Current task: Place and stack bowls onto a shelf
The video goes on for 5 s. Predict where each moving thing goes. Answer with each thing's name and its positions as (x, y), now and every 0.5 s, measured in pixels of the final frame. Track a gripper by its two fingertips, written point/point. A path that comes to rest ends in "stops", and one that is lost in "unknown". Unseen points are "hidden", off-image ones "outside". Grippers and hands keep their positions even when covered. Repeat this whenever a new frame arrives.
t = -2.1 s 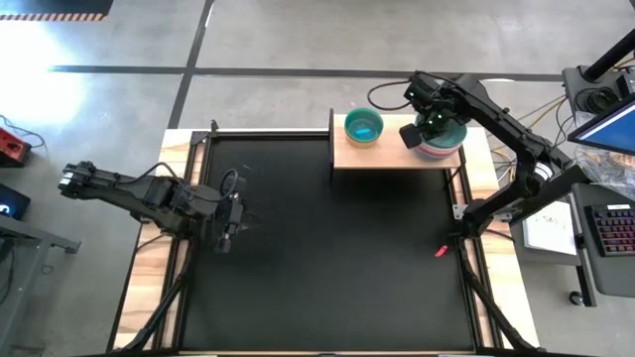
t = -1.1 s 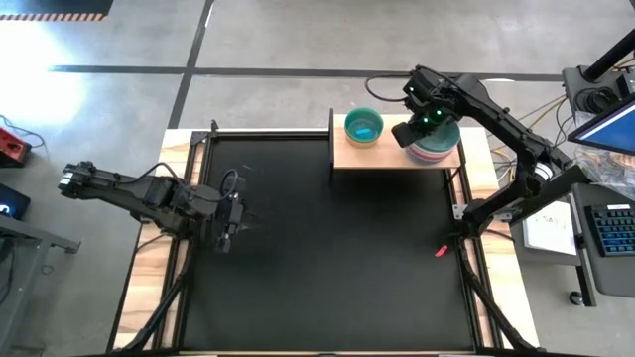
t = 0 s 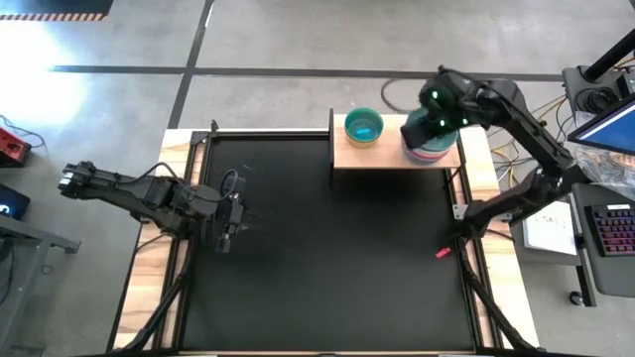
left gripper: (245, 227)/(248, 214) (246, 228)/(249, 215) (246, 228)/(249, 215) (246, 228)/(249, 215) (246, 228)/(248, 215) (243, 224)/(245, 212) (242, 220)/(244, 210) (249, 223)/(250, 214) (255, 226)/(256, 217) stops
right gripper: (422, 131)/(428, 123) (409, 169)/(411, 162) (404, 183)/(405, 177) (405, 177)/(406, 171) (398, 177)/(400, 172) (390, 180)/(390, 177) (388, 187)/(388, 184) (386, 195)/(386, 193) (385, 198)/(385, 196) stops

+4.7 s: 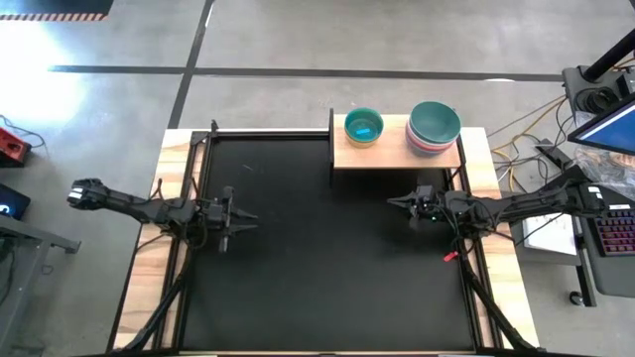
left gripper: (259, 226)/(259, 218) (259, 227)/(260, 218) (253, 220)/(253, 212) (246, 216)/(246, 207) (246, 216)/(246, 207) (246, 216)/(246, 207) (246, 195)/(244, 187) (245, 179)/(242, 172) stops
right gripper: (387, 202)/(387, 199) (387, 202)/(387, 200) (389, 199)/(389, 197) (395, 193)/(396, 190) (403, 187)/(404, 185) (419, 179)/(420, 177) (421, 166)/(423, 164) (423, 162)/(426, 159) stops

